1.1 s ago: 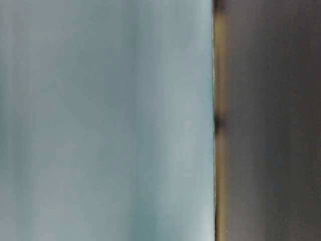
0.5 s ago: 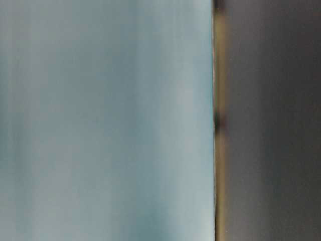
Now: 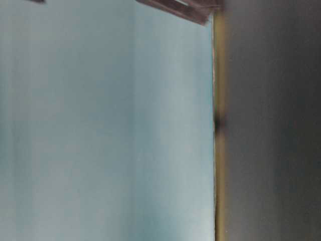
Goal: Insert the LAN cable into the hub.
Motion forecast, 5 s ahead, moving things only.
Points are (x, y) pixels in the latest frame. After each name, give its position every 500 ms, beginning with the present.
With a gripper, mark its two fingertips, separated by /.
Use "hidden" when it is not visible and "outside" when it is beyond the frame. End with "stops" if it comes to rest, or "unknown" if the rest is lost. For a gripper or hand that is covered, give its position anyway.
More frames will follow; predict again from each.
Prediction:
grey USB hub: hidden hidden hidden hidden (316, 201) (276, 201) (268, 205) (267, 206) (257, 203) (251, 200) (259, 198)
left gripper: outside (282, 237)/(286, 240) (298, 228)/(304, 236) (315, 218)/(318, 230) (307, 218)/(320, 224) (262, 214)/(285, 221) (255, 220)/(278, 228) (253, 221)/(276, 228) (243, 215)/(264, 222) (238, 209)/(257, 217) (245, 206)/(266, 213)
right gripper: (207, 22)/(221, 6) (226, 38)/(244, 22) (232, 41)/(250, 25) (236, 40)/(253, 24) (269, 51)/(295, 36) (315, 71)/(320, 52) (320, 79)/(320, 61) (316, 77)/(317, 69) (297, 103)/(301, 99) (283, 122)/(289, 121) (287, 121)/(293, 119)

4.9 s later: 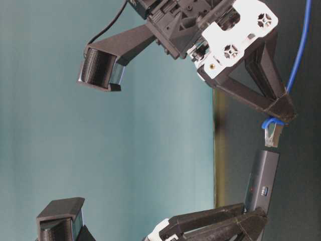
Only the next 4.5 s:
grey USB hub: (259, 198) (259, 199) (261, 196) (263, 193) (265, 190) (264, 187) (265, 190) (268, 196) (291, 193) (319, 188)
blue LAN cable: (293, 78) (290, 80) (295, 83) (299, 86) (304, 89) (291, 77) (286, 74) (290, 80) (290, 80) hidden
left gripper: (245, 206)/(265, 213) (246, 206)/(266, 214) (247, 202)/(268, 210) (249, 197)/(269, 206) (251, 193)/(270, 202) (250, 190)/(269, 198) (252, 193)/(272, 200) (256, 200)/(277, 208) (256, 202)/(280, 215) (253, 203)/(283, 222)
right gripper: (287, 119)/(294, 118) (286, 125)/(292, 124) (290, 125)/(296, 124) (293, 124)/(299, 123) (297, 124)/(303, 123) (286, 115)/(293, 114) (282, 95)/(291, 91) (274, 56)/(286, 50) (254, 30)/(268, 20) (248, 24)/(262, 12)

